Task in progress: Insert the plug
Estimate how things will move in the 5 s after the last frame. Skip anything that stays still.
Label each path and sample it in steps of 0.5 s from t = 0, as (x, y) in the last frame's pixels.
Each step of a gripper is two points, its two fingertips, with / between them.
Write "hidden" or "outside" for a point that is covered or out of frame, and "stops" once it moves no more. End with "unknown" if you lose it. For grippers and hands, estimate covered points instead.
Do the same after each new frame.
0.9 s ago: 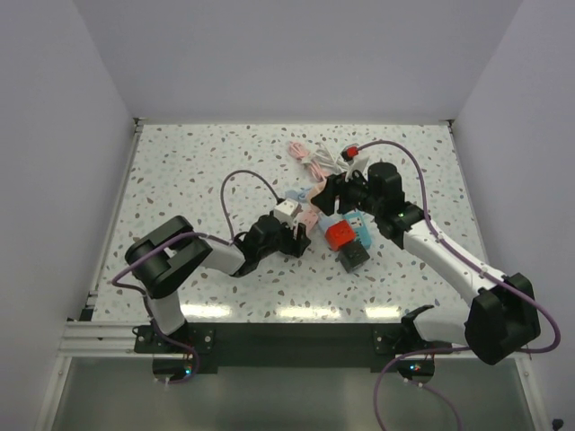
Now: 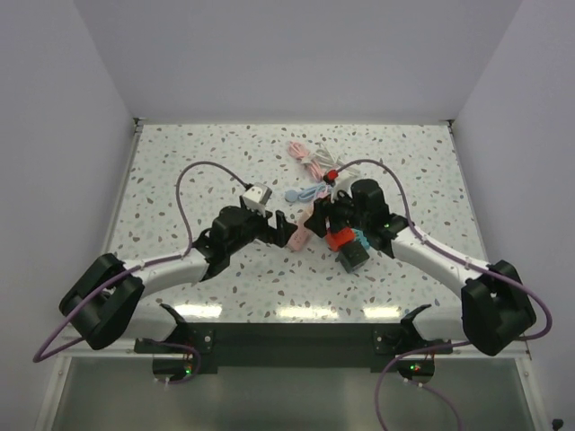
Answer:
pink cube plug: (311, 218) (304, 228) (301, 229) (299, 229) (299, 229) (298, 229) (296, 228) (293, 226) (289, 225) (283, 224) (282, 224)
pink power strip: (305, 227) (305, 227) (305, 227) (305, 227) (305, 227) (304, 225) (303, 224) (302, 222) (301, 221) (299, 218) (301, 216)
robot's left gripper: (272, 214)/(296, 226) (266, 225)/(290, 236) (264, 229)/(288, 239) (265, 230)/(289, 240) (266, 233)/(289, 243) (268, 230)/(289, 238) (270, 231)/(287, 237) (274, 233)/(287, 238) (268, 237)/(279, 242) (244, 220)/(267, 226) (225, 210)/(251, 213)
robot's right gripper: (306, 223)/(320, 213) (299, 236)/(312, 225) (296, 233)/(309, 222) (295, 233)/(308, 222) (295, 233)/(307, 221) (294, 235)/(306, 223) (292, 232)/(304, 221) (288, 229)/(301, 218) (284, 229)/(296, 217) (277, 228)/(290, 215) (277, 230)/(291, 218)

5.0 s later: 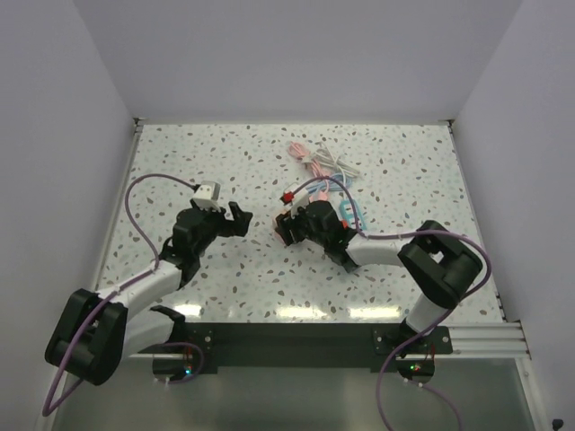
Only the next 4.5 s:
pink cube plug: (282, 224) (280, 222) (280, 221) (278, 221) (273, 222) (270, 223) hidden hidden hidden (277, 241)
pink power strip: (301, 215) (301, 215) (303, 214) (301, 214) (299, 217) (297, 218) (296, 222) (298, 227) (299, 228) (293, 232)
robot's left gripper: (225, 210)/(251, 213) (224, 212)/(249, 216) (224, 212)/(249, 217) (225, 212)/(250, 217) (226, 213)/(251, 219) (227, 214)/(251, 220) (228, 213)/(252, 220) (225, 212)/(250, 219) (223, 211)/(248, 217) (208, 202)/(237, 203)
robot's right gripper: (277, 230)/(291, 218) (274, 230)/(288, 219) (275, 233)/(290, 223) (271, 233)/(288, 224) (264, 233)/(282, 226) (263, 235)/(281, 229) (262, 236)/(280, 229) (263, 243)/(281, 235) (268, 250)/(294, 237) (286, 219)/(316, 208)

